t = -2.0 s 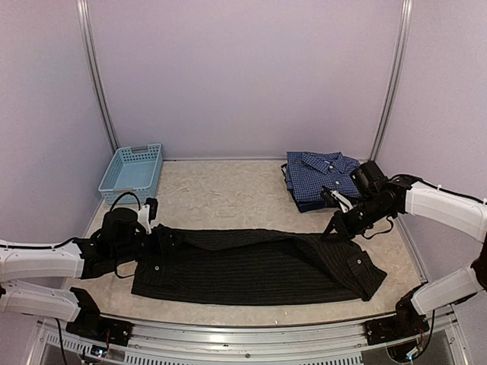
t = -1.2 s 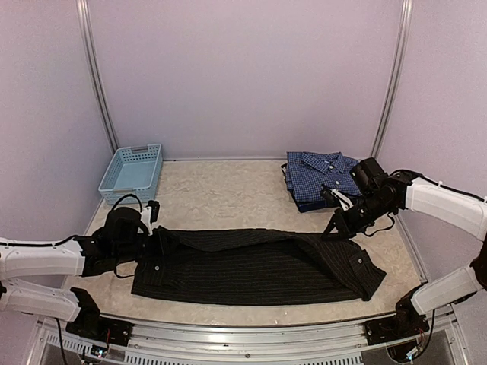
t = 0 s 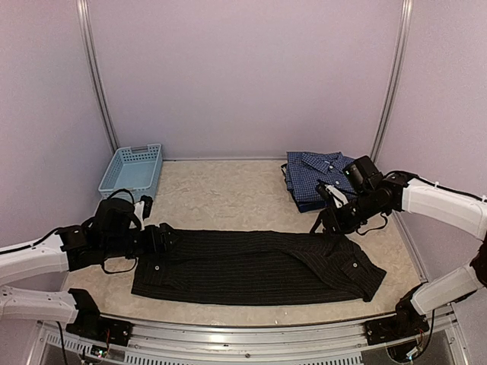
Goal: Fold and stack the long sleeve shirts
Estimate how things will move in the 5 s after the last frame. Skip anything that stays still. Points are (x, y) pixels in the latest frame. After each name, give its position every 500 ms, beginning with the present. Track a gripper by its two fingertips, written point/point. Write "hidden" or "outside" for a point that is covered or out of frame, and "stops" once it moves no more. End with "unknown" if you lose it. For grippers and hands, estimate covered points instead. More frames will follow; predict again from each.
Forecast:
black pinstriped long sleeve shirt: (257, 267) (257, 267) (257, 266) (256, 263) (255, 261) (255, 261) (255, 261) (255, 261) (254, 261) stops
robot's left gripper: (161, 241)/(182, 236) (172, 235)/(194, 231) (172, 236)/(194, 231) (172, 232)/(195, 228) (171, 226)/(195, 221) (172, 208)/(194, 200) (172, 204)/(194, 196) (173, 206)/(195, 198) (169, 207)/(188, 196) (187, 202)/(202, 193) (239, 186)/(251, 178)
robot's right gripper: (311, 234)/(323, 232) (295, 231)/(306, 231) (299, 248)/(310, 248) (306, 244)/(320, 241) (308, 219)/(324, 215) (329, 251)/(347, 250) (336, 278)/(352, 276) (346, 278)/(351, 277) (348, 259)/(348, 259) (338, 226)/(339, 226) (300, 215)/(301, 215)

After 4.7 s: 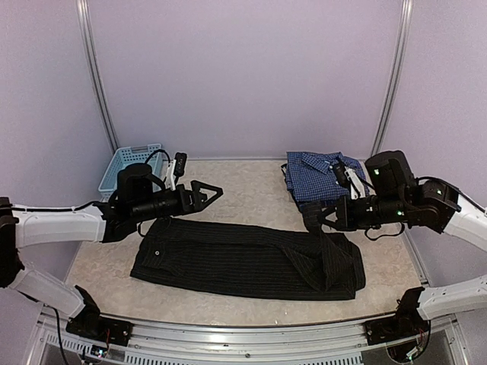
robot's left gripper: (207, 196)/(221, 191) (255, 202)/(266, 188) (274, 214)/(279, 193) (269, 226)/(275, 203) (269, 230)/(274, 209) (271, 227)/(273, 218) (270, 229)/(270, 229) (267, 203)/(267, 203) (302, 225)/(302, 225) (286, 258)/(286, 258) (272, 240)/(272, 240)
robot's right gripper: (318, 219)/(318, 219) (295, 211)/(295, 211) (284, 221)/(285, 221) (279, 229)/(280, 229) (270, 235)/(270, 235) (268, 235)/(268, 235) (268, 238)/(269, 237) (291, 222)/(307, 214) (334, 192)/(354, 193) (325, 214)/(343, 214) (320, 242)/(334, 243)

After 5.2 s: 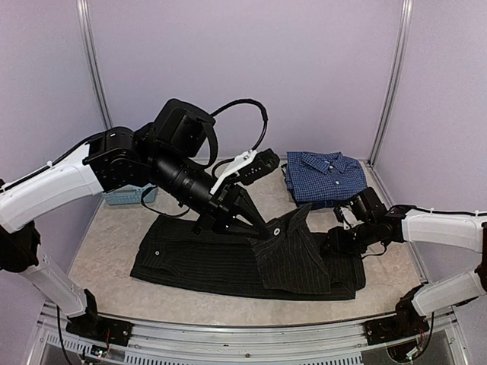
robot's left gripper: (268, 234)/(268, 234) (238, 184)/(238, 184) (245, 201)/(245, 201) (263, 237)/(263, 237) (257, 216)/(257, 216) (236, 192)/(236, 192) (209, 195)/(209, 195) (189, 202)/(189, 202) (181, 216)/(181, 216) (175, 223)/(175, 223) (171, 227)/(171, 227)
robot's right gripper: (321, 247)/(335, 249) (325, 244)/(339, 246) (330, 241)/(344, 243) (323, 245)/(334, 245) (325, 249)/(336, 249) (325, 240)/(340, 240) (325, 233)/(340, 233) (324, 235)/(339, 235) stops

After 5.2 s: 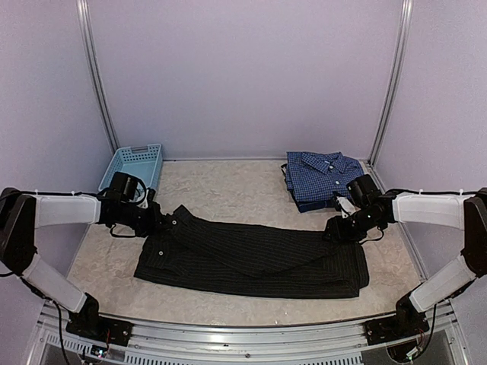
black pinstriped long sleeve shirt: (248, 258) (249, 259) (249, 259) (249, 259) (243, 253) (212, 246) (195, 238) (202, 230) (204, 228) (207, 229) (211, 241)
robot's left gripper: (170, 226)/(171, 225) (155, 225)/(169, 218) (171, 216)/(192, 211) (184, 235)/(206, 233) (174, 241)/(196, 236) (143, 248)/(164, 238) (141, 248)/(161, 238) (152, 243)/(173, 237) (152, 251)/(174, 245) (159, 261)/(181, 258) (189, 288)/(211, 291)
robot's right gripper: (323, 238)/(338, 237) (326, 234)/(341, 233) (302, 249)/(317, 245) (305, 258)/(320, 254) (294, 246)/(310, 240) (255, 228)/(268, 222) (230, 212)/(242, 206) (250, 196)/(263, 189) (248, 177)/(262, 169) (263, 181)/(277, 174) (278, 188)/(294, 181)

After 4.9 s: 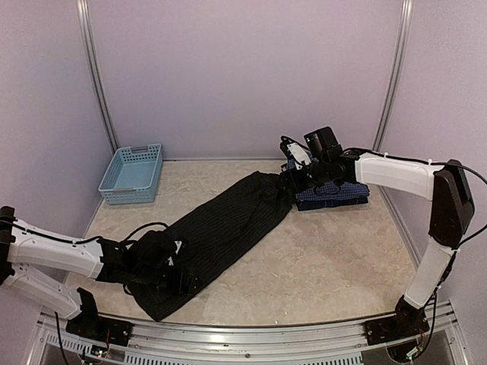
black pinstriped long sleeve shirt: (212, 240) (209, 248) (208, 248) (208, 248) (205, 246) (214, 238) (223, 240) (249, 240) stops
robot's left gripper: (183, 283)/(205, 285) (242, 296)/(263, 306) (233, 268)/(261, 279) (212, 238)/(241, 243) (198, 242)/(228, 246) (193, 267)/(220, 271) (216, 276)/(240, 283) (269, 271)/(291, 279) (262, 257)/(284, 270) (211, 246)/(235, 259) (203, 270)/(222, 290)
robot's right gripper: (276, 187)/(292, 180) (279, 196)/(296, 191) (252, 191)/(267, 187) (244, 196)/(259, 194) (232, 186)/(245, 188) (248, 168)/(259, 171) (257, 147)/(268, 148) (281, 165)/(296, 165) (300, 195)/(315, 192) (281, 271)/(292, 257) (277, 313)/(286, 295)

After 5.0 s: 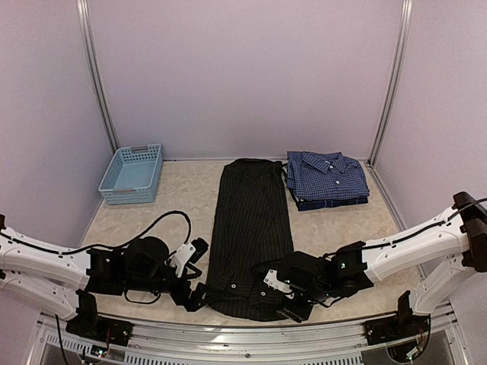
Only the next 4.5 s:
black pinstriped long sleeve shirt: (252, 241) (252, 241) (254, 247) (257, 252) (258, 254) (256, 257) (256, 245) (257, 233) (258, 225) (257, 225)
robot's left gripper: (202, 274)/(220, 294) (206, 283)/(221, 306) (213, 291)/(225, 319) (225, 304)/(231, 335) (227, 314)/(229, 322) (234, 327)/(234, 327) (232, 285)/(233, 285) (231, 241)/(231, 241) (228, 240)/(229, 240) (220, 234)/(227, 233)
robot's right gripper: (278, 315)/(286, 296) (283, 313)/(284, 310) (292, 317)/(292, 316) (298, 322)/(298, 322) (298, 321)/(298, 321) (298, 326)/(298, 326) (298, 266)/(298, 266) (284, 225)/(285, 225) (281, 218)/(288, 215) (292, 201)/(304, 196)

